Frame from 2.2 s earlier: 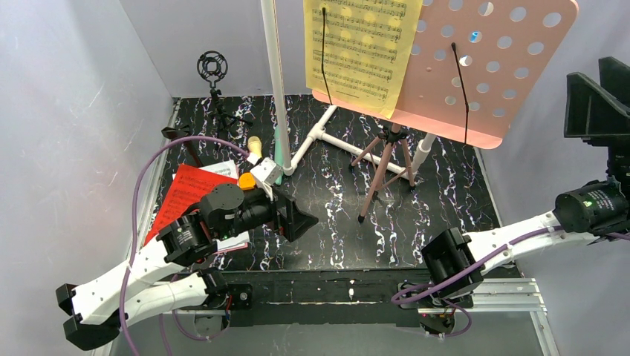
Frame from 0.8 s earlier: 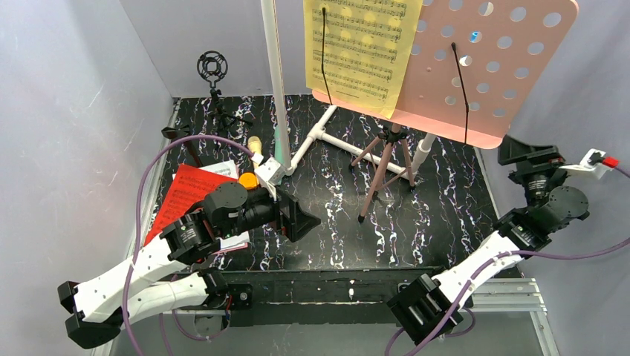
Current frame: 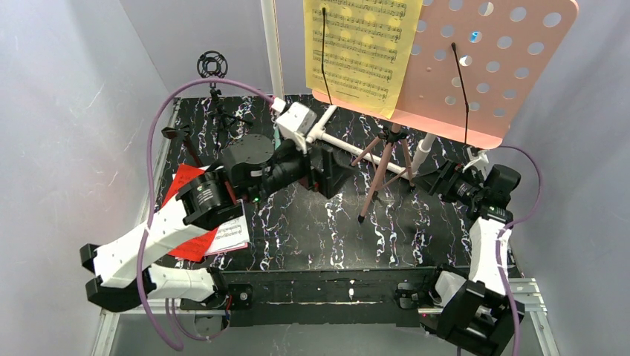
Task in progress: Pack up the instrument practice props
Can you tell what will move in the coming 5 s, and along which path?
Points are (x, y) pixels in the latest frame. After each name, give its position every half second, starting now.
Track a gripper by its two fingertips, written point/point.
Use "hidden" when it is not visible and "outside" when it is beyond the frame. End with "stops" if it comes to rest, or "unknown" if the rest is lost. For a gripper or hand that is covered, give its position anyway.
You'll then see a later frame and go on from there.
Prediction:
yellow sheet music page: (359, 52) (359, 52) (359, 52) (359, 52) (355, 51) (351, 50) (349, 49) (351, 69) (344, 125) (303, 206) (233, 194)
robot's left gripper: (327, 149)/(355, 169) (369, 120)/(409, 141) (382, 93)/(418, 106) (369, 82)/(401, 90) (376, 89)/(394, 94) (382, 91)/(382, 91) (384, 103)/(384, 103) (366, 137)/(366, 137) (304, 177)/(304, 177) (249, 188)/(249, 188) (201, 186)/(201, 186)

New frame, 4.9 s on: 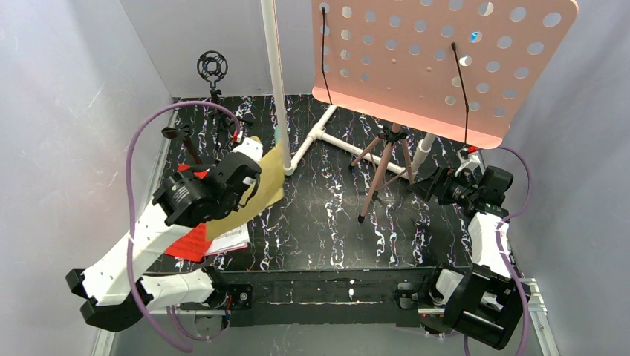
yellow sheet music page: (241, 195) (208, 193) (182, 185) (190, 196) (213, 201) (220, 201) (222, 203) (222, 209) (221, 213) (217, 216) (214, 221)
robot's left gripper: (229, 189)/(229, 189) (176, 186)/(176, 186) (136, 162)/(136, 162) (180, 195)/(180, 195) (204, 207)/(204, 207) (209, 213)/(209, 213) (202, 209)/(202, 209) (202, 206)/(219, 216) (221, 215)/(229, 221) (224, 221)/(224, 221) (210, 210)/(213, 212)

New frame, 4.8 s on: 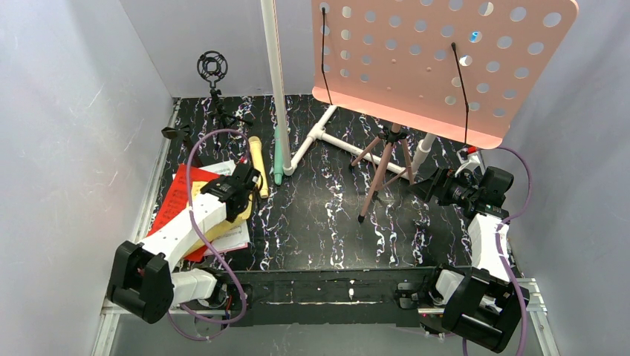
pink perforated music stand: (429, 77) (429, 77) (429, 77) (429, 77) (429, 77) (429, 77) (429, 77) (429, 77) (436, 86) (443, 97) (430, 94)
robot's left gripper: (209, 205)/(221, 212) (212, 191)/(240, 206) (263, 200)/(284, 214) (310, 194)/(326, 214) (347, 181)/(364, 202) (369, 180)/(383, 195) (374, 173)/(384, 181) (382, 166)/(389, 171) (383, 170)/(385, 171) (383, 180)/(385, 181) (376, 175)/(379, 176)

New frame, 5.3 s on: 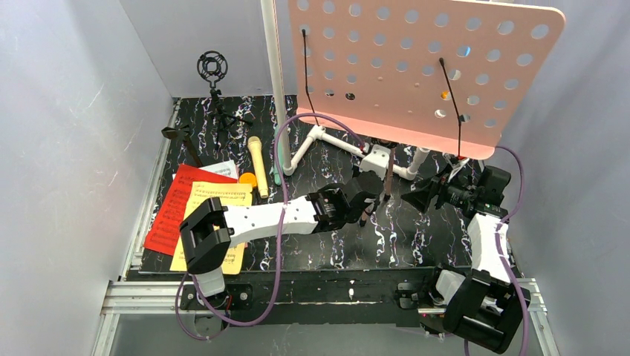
pink perforated music stand: (413, 86) (416, 87) (418, 88) (418, 86) (421, 88) (421, 93) (414, 105) (414, 107) stops
robot's left gripper: (377, 177)/(379, 178) (379, 180)/(381, 181) (380, 183)/(382, 184) (380, 183)/(382, 184) (381, 185)/(383, 187) (381, 187)/(385, 190) (371, 189)/(387, 200) (350, 188)/(374, 208) (347, 175)/(370, 198) (343, 160)/(361, 183) (363, 159)/(371, 172)
robot's right gripper: (402, 194)/(415, 183) (393, 186)/(402, 167) (387, 175)/(394, 158) (386, 168)/(387, 164) (386, 174)/(386, 170) (386, 177)/(386, 173) (383, 181)/(384, 177) stops

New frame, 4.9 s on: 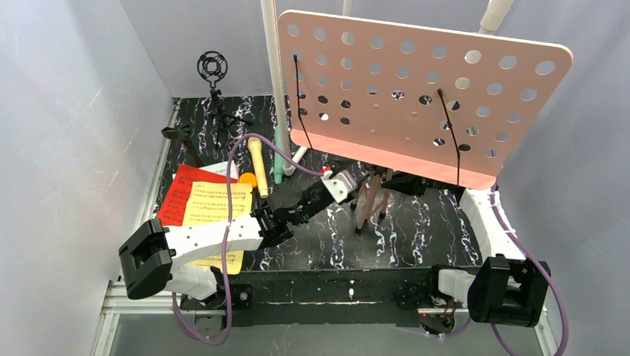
robot's left gripper: (360, 159)/(368, 171) (368, 164)/(371, 167) (366, 167)/(368, 169) (359, 163)/(370, 167) (344, 174)/(347, 176) (358, 174)/(358, 174) (370, 163)/(370, 163) (361, 157)/(361, 157) (362, 159)/(362, 159) (361, 167)/(361, 167) (338, 184)/(350, 189)

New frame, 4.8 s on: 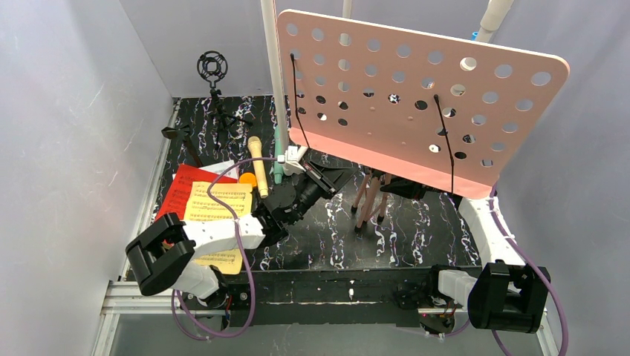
pink perforated music stand: (410, 113) (410, 113) (410, 113) (410, 113) (412, 113) (417, 114) (426, 117) (418, 111) (408, 105) stops
robot's left gripper: (355, 169)/(355, 168) (337, 186)/(353, 204) (357, 166)/(381, 195) (372, 151)/(397, 174) (382, 147)/(399, 159) (390, 150)/(394, 153) (392, 152)/(396, 155) (381, 146)/(384, 149) (365, 138)/(369, 141) (365, 139)/(368, 143) (353, 134)/(356, 138)
robot's right gripper: (380, 187)/(381, 184) (380, 187)/(381, 184) (380, 187)/(381, 184) (380, 187)/(380, 184) (380, 187)/(380, 184) (381, 188)/(381, 184) (380, 208)/(380, 181) (382, 208)/(383, 182) (388, 208)/(392, 184) (394, 204)/(401, 181) (396, 203)/(404, 180)

